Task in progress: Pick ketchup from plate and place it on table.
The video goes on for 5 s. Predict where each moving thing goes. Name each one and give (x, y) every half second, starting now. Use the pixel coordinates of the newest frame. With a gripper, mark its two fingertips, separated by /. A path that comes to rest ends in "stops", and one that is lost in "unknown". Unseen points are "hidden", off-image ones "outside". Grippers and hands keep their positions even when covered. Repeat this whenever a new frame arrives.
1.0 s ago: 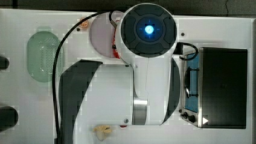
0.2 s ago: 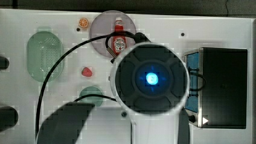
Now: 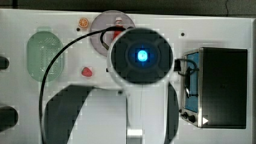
red ketchup bottle: (119, 38) (119, 38) hidden hidden hidden (120, 37) (121, 36) (121, 35) (125, 33) (135, 35) (140, 53)
gripper: (141, 82)/(120, 63) (141, 71)/(120, 59) (135, 62)/(116, 54) (131, 56)/(113, 51) (130, 46)/(112, 44) (128, 49)/(112, 47) (127, 49)/(112, 47) (125, 48)/(114, 47) (129, 50)/(117, 48) (139, 46)/(122, 43) (146, 78)/(131, 73)

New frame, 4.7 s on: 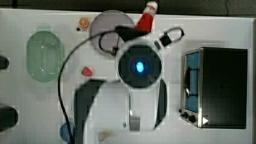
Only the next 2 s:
red ketchup bottle: (140, 38) (140, 65) (140, 81) stops
gripper: (144, 56)/(126, 52) (145, 87)/(132, 82) (140, 94)/(129, 89) (144, 89)/(128, 83) (145, 81)/(128, 70)

